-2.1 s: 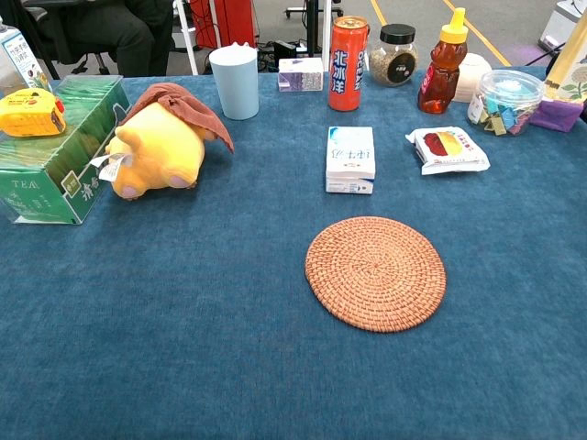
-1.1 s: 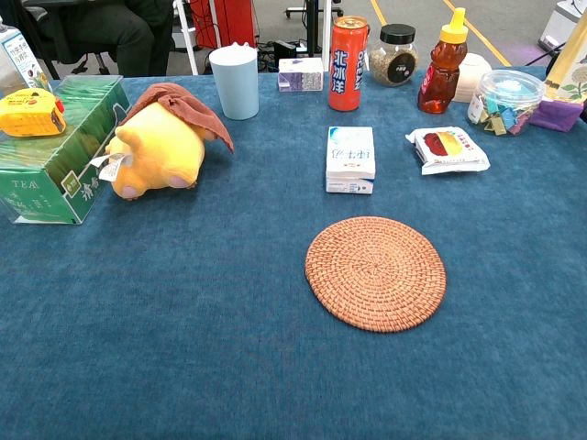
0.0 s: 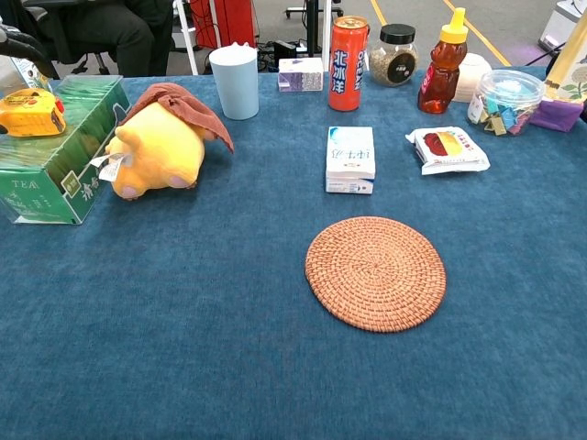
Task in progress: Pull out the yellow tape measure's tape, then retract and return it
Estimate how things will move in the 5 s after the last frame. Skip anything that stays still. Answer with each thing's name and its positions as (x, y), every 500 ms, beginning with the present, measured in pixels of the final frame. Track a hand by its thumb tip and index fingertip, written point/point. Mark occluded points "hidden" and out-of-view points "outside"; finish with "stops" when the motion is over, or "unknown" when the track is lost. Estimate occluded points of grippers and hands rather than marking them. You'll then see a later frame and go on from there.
yellow tape measure: (30, 113) (31, 113) (31, 109) (44, 94) (79, 81) (148, 78) (235, 92) (295, 104) (330, 100) (362, 108) (393, 114)
left robot hand: (6, 131)/(57, 78) (35, 136)/(74, 89) (46, 128)/(67, 96) (59, 112)/(77, 84) (91, 102)/(114, 73) (156, 100)/(185, 74) (240, 116)/(272, 90) (302, 129)/(331, 103) (340, 123)/(364, 97) (373, 132)/(395, 103) (404, 138)/(425, 106)
right robot hand: outside outside outside outside outside outside (559, 114)/(559, 37) (493, 130)/(502, 50) (467, 135)/(483, 61) (451, 126)/(474, 57) (440, 123)/(467, 56)

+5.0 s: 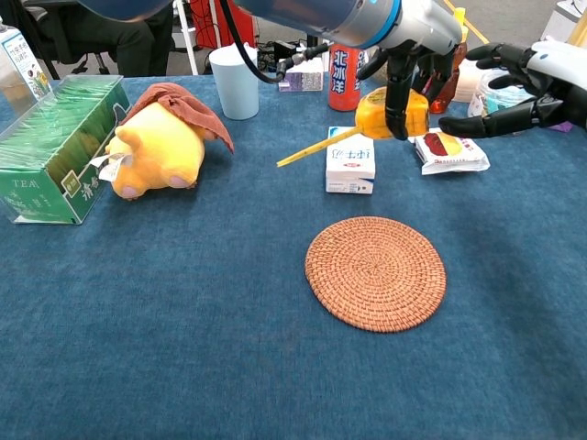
yellow tape measure: (393, 114) (407, 115) (407, 118) (399, 121) (389, 121) (376, 119) (373, 116) (372, 116) (372, 116) (370, 115) (353, 109)
left robot hand: (404, 138)/(425, 106) (419, 141)/(440, 110) (418, 144)/(439, 112) (410, 146)/(431, 114) (399, 145)/(420, 112) (387, 143)/(409, 110) (384, 141)/(406, 108) (384, 141)/(405, 108) (384, 141)/(405, 108) (382, 140)/(404, 107) (363, 133)/(386, 100)
right robot hand: (440, 123)/(467, 56) (429, 127)/(456, 60) (427, 131)/(453, 64) (427, 130)/(455, 65) (436, 125)/(460, 68) (446, 119)/(463, 74) (454, 113)/(460, 103) (463, 108)/(465, 101) (469, 109)/(470, 100) (478, 106)/(480, 97) (500, 97)/(502, 89)

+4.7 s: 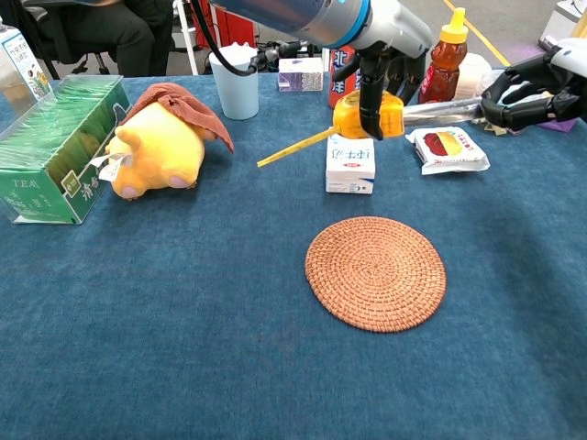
yellow tape measure: (369, 115) (342, 105) (310, 97) (274, 93) (243, 88) (206, 82) (221, 85) (270, 87) (294, 88) (284, 78) (204, 43)
left robot hand: (380, 138)/(402, 106) (352, 129)/(375, 97) (319, 120)/(343, 89) (285, 116)/(309, 85) (253, 111)/(278, 80) (217, 104)/(242, 74) (232, 108)/(257, 78) (280, 109)/(305, 78) (305, 110)/(329, 78) (294, 101)/(319, 70) (216, 66)/(241, 37)
right robot hand: (482, 104)/(484, 95) (511, 93)/(514, 85) (542, 80)/(545, 72) (573, 69)/(575, 62) outside outside (585, 61)/(585, 54) (518, 67)/(520, 58) (490, 60)/(520, 28) (504, 58)/(551, 5) (524, 73)/(561, 9)

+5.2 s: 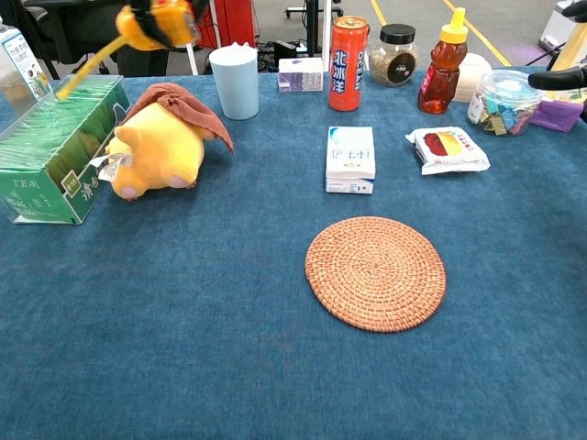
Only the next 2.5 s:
yellow tape measure: (157, 24) (42, 51) (13, 93) (30, 109) (33, 113) (33, 113)
left robot hand: (171, 48)/(196, 18) (56, 76)/(77, 42) (22, 113)/(47, 85) (39, 114)/(82, 69) (8, 105)/(46, 67) outside
right robot hand: (530, 81)/(562, 13) (529, 92)/(561, 24) (528, 100)/(559, 32) (529, 92)/(561, 25) (535, 92)/(567, 19) (553, 106)/(568, 37)

